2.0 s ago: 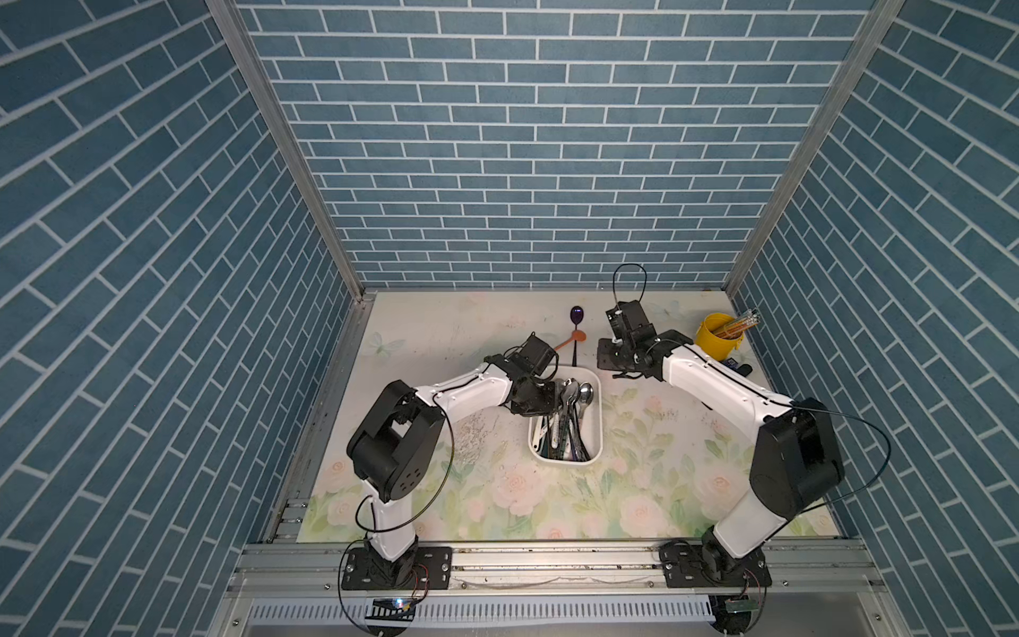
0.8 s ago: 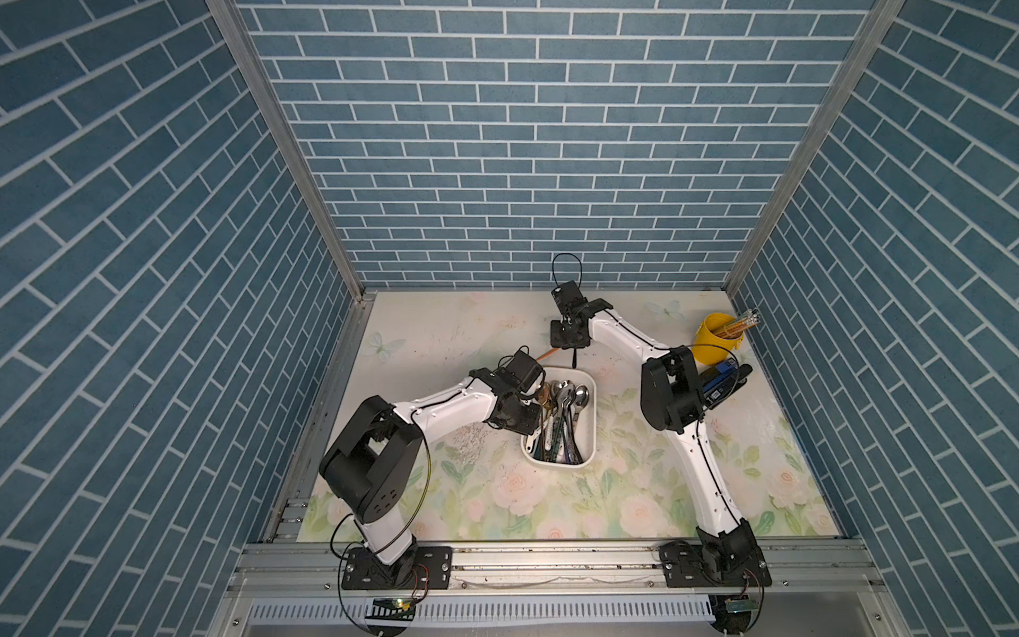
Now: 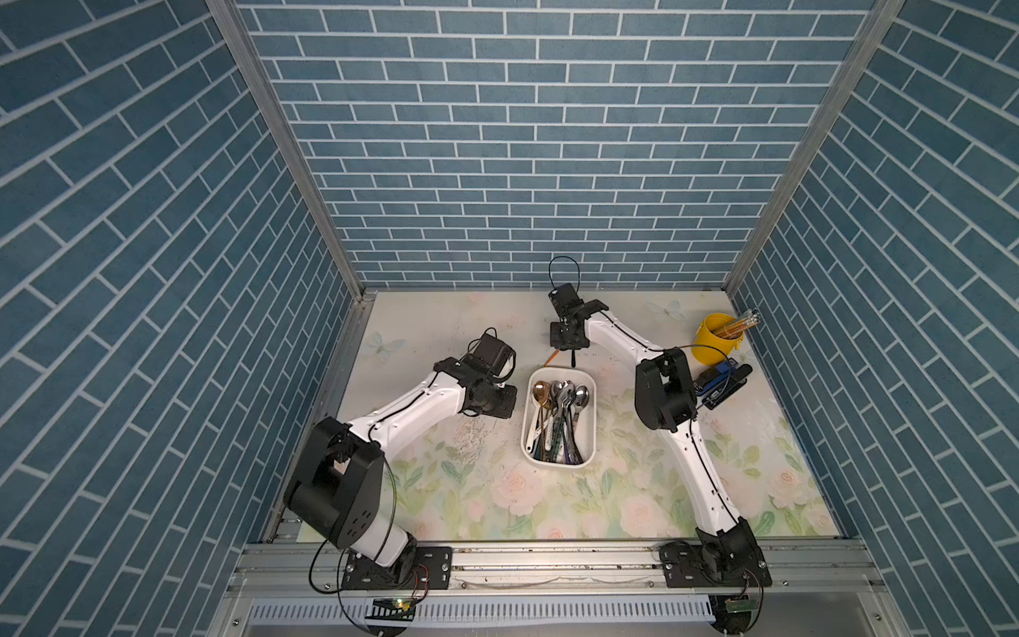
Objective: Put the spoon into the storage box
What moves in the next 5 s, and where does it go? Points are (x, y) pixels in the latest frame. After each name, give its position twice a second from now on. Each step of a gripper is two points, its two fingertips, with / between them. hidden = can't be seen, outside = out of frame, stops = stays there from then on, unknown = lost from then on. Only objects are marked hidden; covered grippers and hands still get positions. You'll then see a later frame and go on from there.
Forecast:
orange spoon: (560, 346) (564, 342) (565, 342) (564, 342) (564, 342) (564, 342) (564, 342) (563, 340) (562, 326) (567, 337) (571, 389)
robot's right gripper: (558, 343)/(565, 344) (561, 345)/(563, 345) (563, 341)/(563, 341) (565, 330)/(566, 330) (559, 334)/(568, 334) (558, 344)/(567, 344) (559, 344)/(562, 343) (558, 342)/(560, 342) (558, 323)/(560, 323) (568, 321)/(571, 321) (566, 389)/(569, 389)

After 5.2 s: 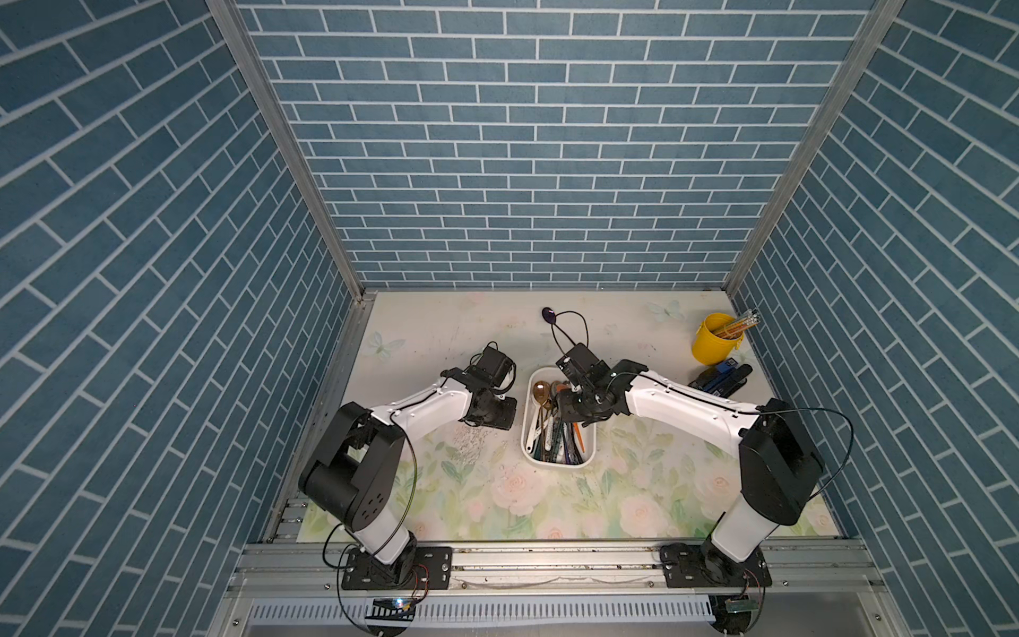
dark purple spoon: (564, 330) (564, 330) (564, 330) (564, 330) (564, 330) (564, 330) (563, 330) (561, 330) (566, 324) (583, 323) (585, 379)
robot's left gripper: (499, 419)/(512, 421) (501, 422)/(515, 425) (501, 407)/(515, 410) (494, 395)/(509, 398) (487, 393)/(502, 395) (487, 395)/(503, 398) (488, 397)/(504, 400) (487, 406)/(502, 408) (489, 428)/(504, 430) (506, 434)/(520, 438) (525, 431)/(540, 435)
robot's right gripper: (570, 410)/(572, 410) (565, 413)/(568, 413) (561, 405)/(573, 403) (566, 335)/(579, 332) (558, 339)/(572, 333) (562, 341)/(575, 336) (560, 339)/(565, 337) (561, 339)/(562, 339) (565, 326)/(566, 325) (586, 330)/(587, 330) (584, 393)/(585, 393)

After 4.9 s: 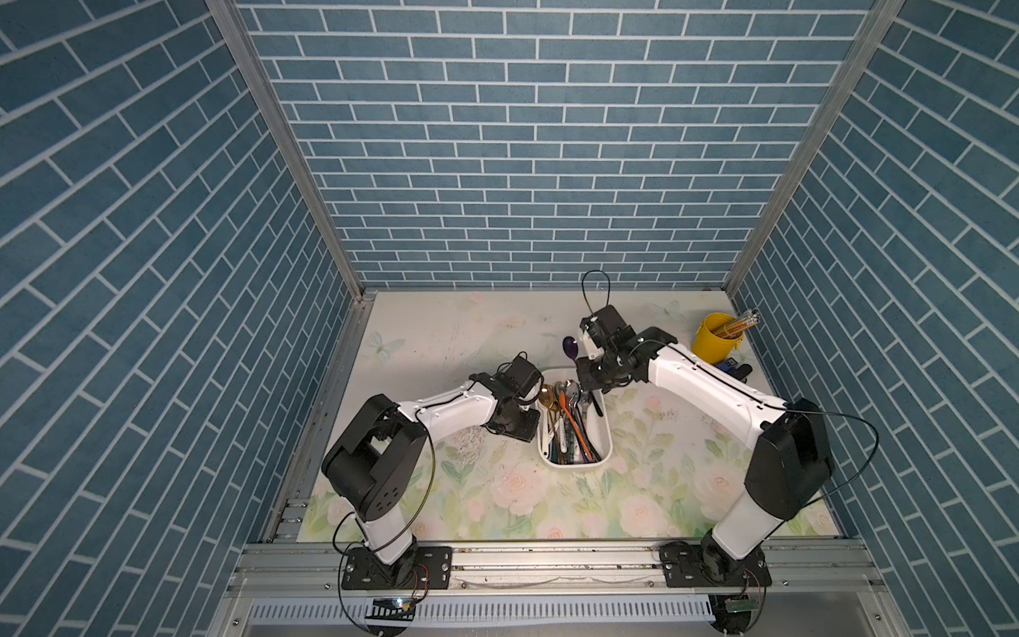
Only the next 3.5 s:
dark purple spoon: (583, 371) (594, 409) stops
robot's left gripper: (520, 431)/(534, 435) (525, 430)/(539, 435) (511, 413)/(526, 417) (498, 387)/(514, 389) (426, 363)/(466, 358) (400, 369)/(440, 364) (379, 381)/(420, 371) (379, 380)/(420, 369)
robot's right gripper: (585, 379)/(586, 378) (592, 417)/(594, 417) (594, 422)/(595, 422) (585, 398)/(595, 397) (638, 363)/(674, 360) (659, 364)/(697, 362) (658, 370)/(696, 366) (667, 375)/(707, 373)

